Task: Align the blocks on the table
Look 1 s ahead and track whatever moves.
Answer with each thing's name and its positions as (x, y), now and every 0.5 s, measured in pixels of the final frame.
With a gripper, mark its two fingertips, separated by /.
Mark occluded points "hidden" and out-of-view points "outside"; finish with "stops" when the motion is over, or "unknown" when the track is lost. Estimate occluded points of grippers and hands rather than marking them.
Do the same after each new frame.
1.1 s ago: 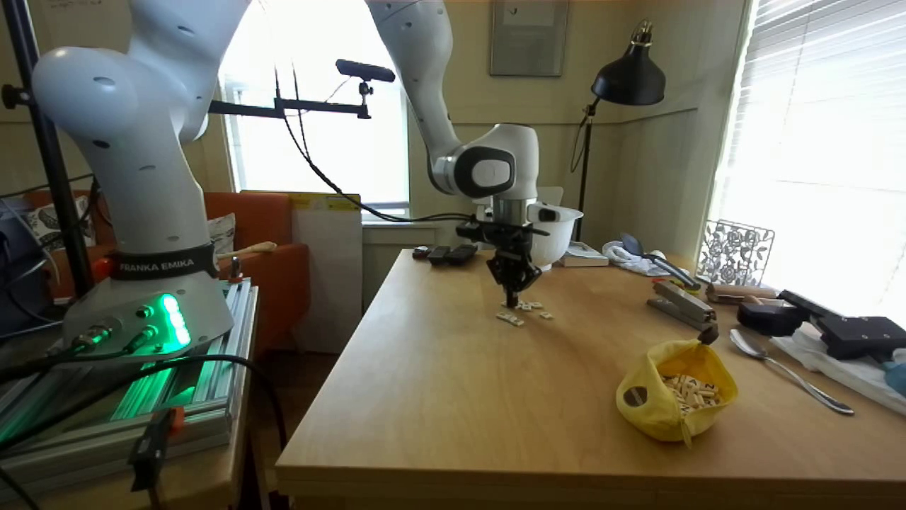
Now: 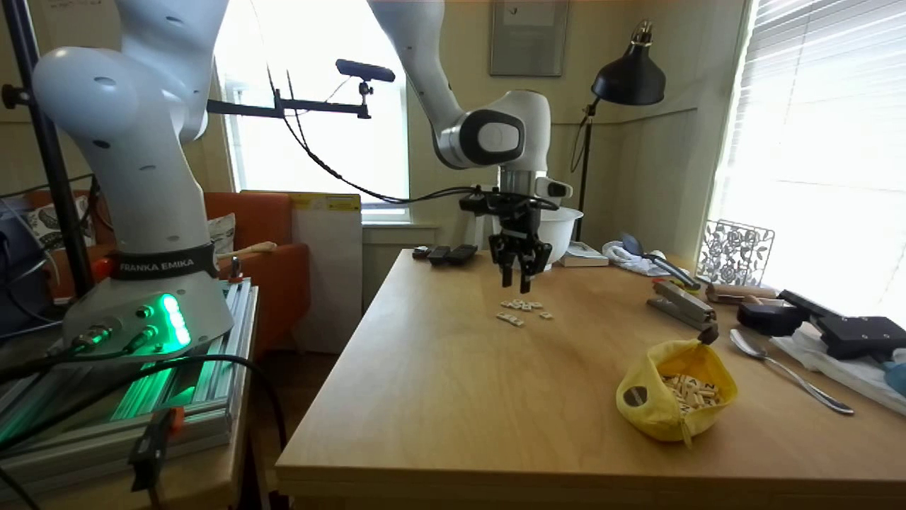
gripper: (525, 291)/(508, 286) (524, 282)/(491, 271) (515, 272)/(483, 263)

